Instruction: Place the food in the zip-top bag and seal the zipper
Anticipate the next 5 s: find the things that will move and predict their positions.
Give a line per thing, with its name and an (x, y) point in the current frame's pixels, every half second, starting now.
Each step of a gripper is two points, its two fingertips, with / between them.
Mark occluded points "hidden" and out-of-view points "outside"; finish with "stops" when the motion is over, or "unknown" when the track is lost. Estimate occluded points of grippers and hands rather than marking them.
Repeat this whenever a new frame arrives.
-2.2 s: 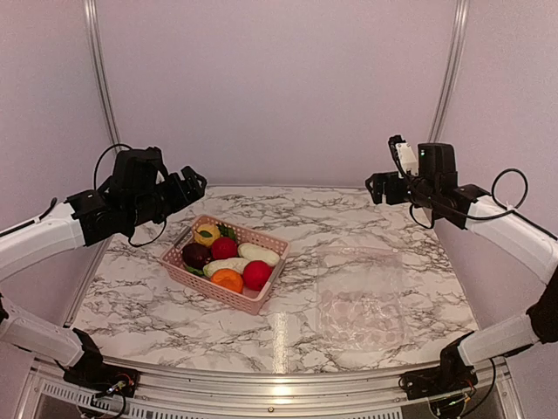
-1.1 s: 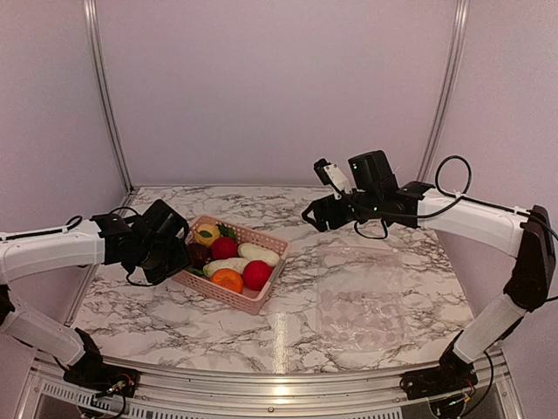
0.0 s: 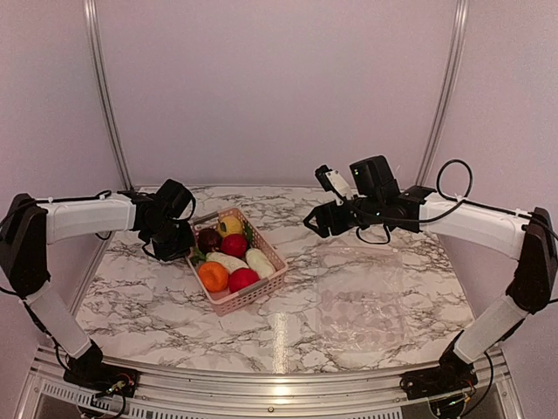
pink plastic basket: (234, 261) (215, 258) (208, 254) stops
clear zip-top bag: (360, 298) (360, 298) (360, 298) (360, 298) (360, 298) (360, 293) (348, 272) (326, 247) (317, 245) (313, 246) (311, 249)
bright red toy apple: (243, 282) (212, 284) (203, 277) stops
toy orange: (213, 276) (192, 267) (185, 259) stops
robot's left gripper: (184, 255)/(188, 253) (178, 231)/(181, 231) (160, 205)/(178, 203) (220, 202)/(237, 201) (236, 211)/(252, 207) (240, 212)/(255, 208) (240, 210)/(254, 207) (239, 200)/(253, 202) (258, 218)/(269, 224) (260, 224)/(272, 231) (248, 208)/(259, 216)
robot's right gripper: (305, 223)/(325, 214) (304, 226)/(324, 218) (343, 221)/(361, 220) (371, 252)/(390, 255) (391, 260)/(410, 265) (383, 265)/(390, 267) (360, 229)/(360, 229) (326, 197)/(326, 196) (314, 207)/(314, 207) (310, 209)/(310, 209) (306, 210)/(306, 210)

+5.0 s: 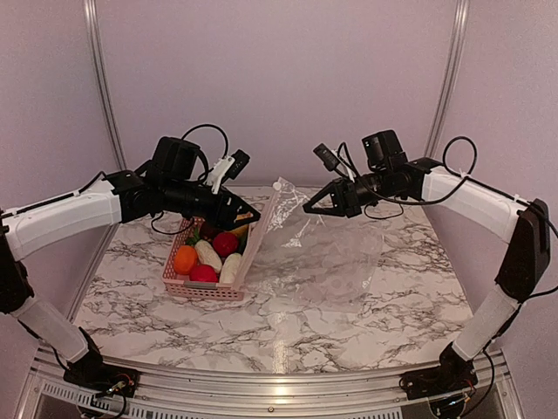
clear zip-top bag: (310, 249) (309, 249) (303, 243) (283, 213) (271, 191) (279, 191) (285, 188) (293, 183) (298, 179) (296, 182) (297, 185)
robot's left gripper: (248, 210)/(259, 217) (256, 217)/(262, 222) (270, 215)/(270, 215) (250, 175)/(250, 175) (259, 171)/(259, 170) (268, 174)/(268, 173) (273, 172)/(273, 172) (264, 179)/(265, 179) (267, 181)/(283, 173) (275, 189)/(285, 184) (282, 184)/(282, 184)
robot's right gripper: (305, 210)/(305, 210) (304, 209)/(304, 209) (301, 203)/(304, 201) (320, 146)/(331, 145) (291, 174)/(301, 174) (282, 170)/(292, 170) (288, 183)/(288, 183) (316, 159)/(316, 159) (313, 163)/(313, 163) (303, 173)/(304, 173) (302, 183)/(304, 183)

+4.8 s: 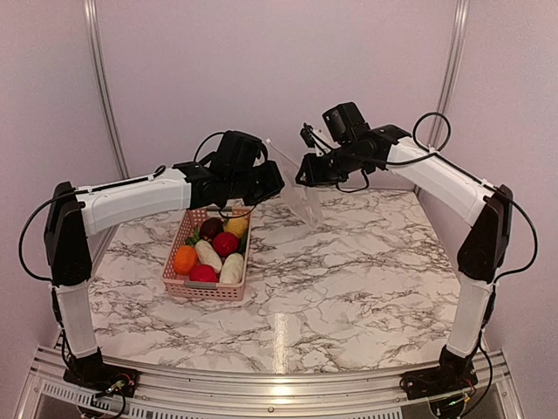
clear zip-top bag: (295, 185) (303, 184) (316, 177) (340, 166) (367, 179) (348, 203) (336, 210) (334, 211) (332, 212) (328, 213) (321, 210)
dark red toy tomato: (225, 244) (225, 244) (225, 244) (225, 244) (225, 244) (225, 244) (225, 243) (225, 238) (226, 233) (237, 217) (285, 191)
robot's left gripper: (282, 185)/(282, 185) (279, 189)/(279, 189) (271, 180)/(294, 174) (217, 187)/(251, 181) (200, 209)/(236, 207) (198, 224)/(226, 221) (203, 239)/(230, 235) (210, 243)/(236, 239) (215, 244)/(236, 241) (215, 218)/(237, 213) (271, 189)/(288, 185)
robot's right gripper: (298, 181)/(305, 181) (324, 173)/(324, 173) (324, 173)/(324, 173) (358, 158)/(358, 158) (378, 183)/(378, 183) (344, 197)/(344, 197) (328, 206)/(328, 206) (325, 208)/(325, 208) (325, 208)/(325, 208) (321, 211)/(321, 211) (311, 205)/(311, 205)

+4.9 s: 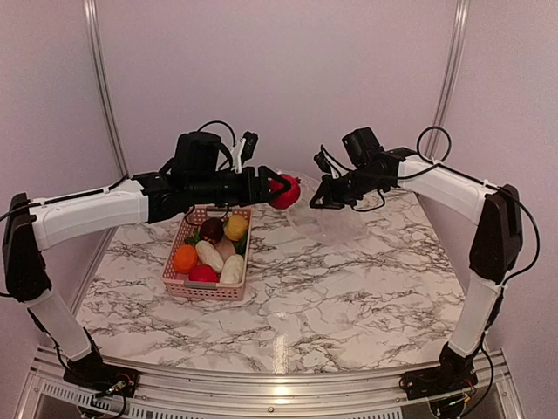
clear zip-top bag: (321, 210) (319, 206) (322, 203) (335, 200) (326, 193) (329, 170) (343, 187) (346, 218) (329, 214) (315, 214) (310, 216)
dark red toy tomato: (283, 191) (295, 194) (294, 195) (301, 196) (317, 208) (315, 209) (343, 216) (360, 222) (352, 225) (348, 227) (346, 228)
robot's left gripper: (271, 189)/(288, 185) (283, 194)/(300, 190) (283, 196)/(301, 189) (288, 195)/(306, 184) (283, 164)/(307, 147) (213, 163)/(241, 145) (195, 195)/(226, 181) (187, 217)/(213, 212) (179, 239)/(212, 237) (188, 257)/(216, 260) (187, 268)/(217, 270)
robot's right gripper: (311, 205)/(311, 205) (307, 197)/(307, 197) (310, 195)/(310, 195) (310, 180)/(310, 180) (328, 175)/(328, 175) (348, 152)/(348, 152) (372, 160)/(372, 160) (343, 221)/(343, 221) (308, 207)/(308, 207) (303, 210)/(303, 210) (300, 213)/(300, 213)

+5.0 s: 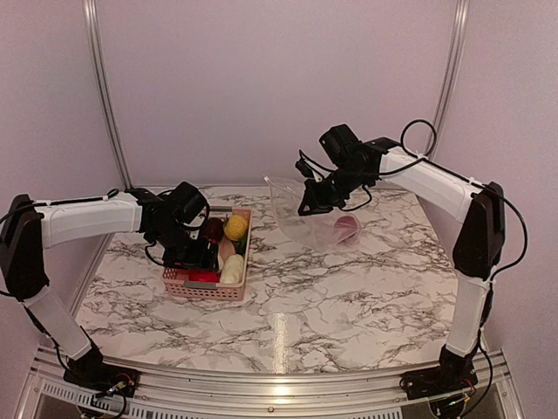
clear zip-top bag: (310, 216) (310, 216) (310, 216) (310, 216) (309, 216) (306, 214) (302, 216) (304, 217) (303, 206) (301, 203) (298, 206)
dark red toy tomato: (346, 228) (345, 229) (345, 229) (345, 229) (344, 230) (339, 234) (334, 241) (331, 250) (325, 250) (321, 251) (318, 251)
bright red toy apple: (203, 277) (203, 277) (206, 271) (223, 235) (263, 195) (276, 195) (274, 194) (285, 197) (311, 223) (317, 232) (311, 232)
robot's left gripper: (188, 267)/(217, 269) (187, 273)/(217, 276) (192, 270)/(216, 273) (211, 230)/(235, 229) (259, 183)/(276, 174) (264, 195)/(280, 185) (261, 198)/(280, 186) (266, 191)/(291, 171) (271, 168)/(293, 147) (244, 160)/(271, 144) (264, 190)/(276, 185)
robot's right gripper: (300, 213)/(300, 213) (299, 213)/(299, 213) (299, 212)/(299, 212) (299, 213)/(299, 213) (297, 213)/(297, 213) (295, 206)/(295, 206) (292, 199)/(292, 199) (293, 191)/(293, 191) (300, 182)/(300, 182) (301, 181)/(301, 181) (293, 185)/(293, 185)

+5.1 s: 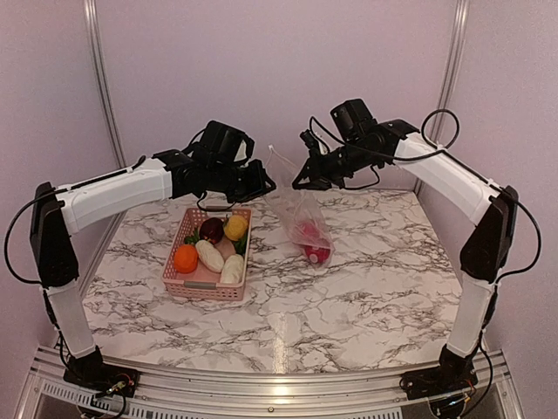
clear zip-top bag: (297, 207) (325, 190) (365, 186) (343, 222) (338, 226) (338, 226) (334, 226) (321, 223) (311, 221) (309, 222) (307, 218)
dark red toy tomato: (317, 251) (329, 240) (391, 225) (381, 244) (378, 244) (378, 244) (374, 245) (360, 247) (347, 249) (343, 251) (342, 252)
bright red toy apple: (310, 233) (319, 221) (384, 208) (361, 230) (359, 231) (358, 232) (353, 233) (342, 234) (333, 233) stops
toy orange: (185, 259) (185, 259) (185, 259) (185, 259) (185, 259) (187, 259) (203, 234) (243, 204) (281, 210) (308, 231) (319, 238)
robot's left gripper: (269, 190)/(274, 187) (258, 180)/(289, 171) (200, 212)/(229, 209) (177, 246)/(207, 247) (174, 249)/(201, 256) (177, 252)/(198, 258) (185, 235)/(204, 238) (237, 199)/(253, 196) (261, 206)/(276, 201) (267, 200)/(290, 188) (244, 168)/(273, 154)
robot's right gripper: (295, 186)/(295, 186) (344, 164)/(344, 164) (364, 167)/(364, 167) (322, 217)/(322, 217) (320, 221)/(320, 221) (321, 219)/(321, 219) (320, 220)/(320, 220) (299, 205)/(299, 205) (293, 207)/(293, 207) (292, 198)/(292, 198) (296, 199)/(296, 199)

